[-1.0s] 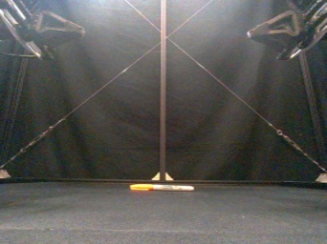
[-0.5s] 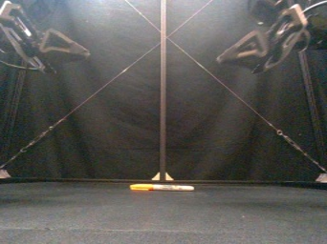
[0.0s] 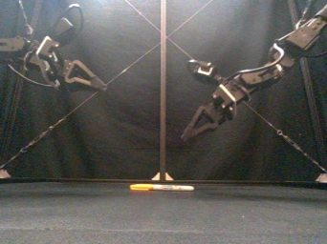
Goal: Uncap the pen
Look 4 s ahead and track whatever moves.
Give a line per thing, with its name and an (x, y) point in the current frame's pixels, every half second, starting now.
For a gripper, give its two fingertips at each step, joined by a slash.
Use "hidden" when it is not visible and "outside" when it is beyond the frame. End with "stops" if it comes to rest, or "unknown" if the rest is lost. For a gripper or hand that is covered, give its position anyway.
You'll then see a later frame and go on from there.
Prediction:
marker pen with orange cap: (162, 187) (162, 187) (162, 187) (163, 184) (154, 151) (137, 114) (130, 103) stops
robot's left gripper: (106, 83)/(106, 82) (107, 99)/(109, 90) (107, 100)/(109, 91) (107, 100)/(109, 91) (107, 100)/(109, 91) (108, 98)/(110, 88) (110, 101)/(113, 91) (113, 96)/(116, 87) (114, 94)/(116, 88)
robot's right gripper: (181, 131)/(181, 131) (163, 163)/(168, 163) (171, 180)/(175, 178) (176, 185)/(178, 185) (167, 142)/(168, 142) (150, 112)/(151, 113) (142, 99)/(143, 101) stops

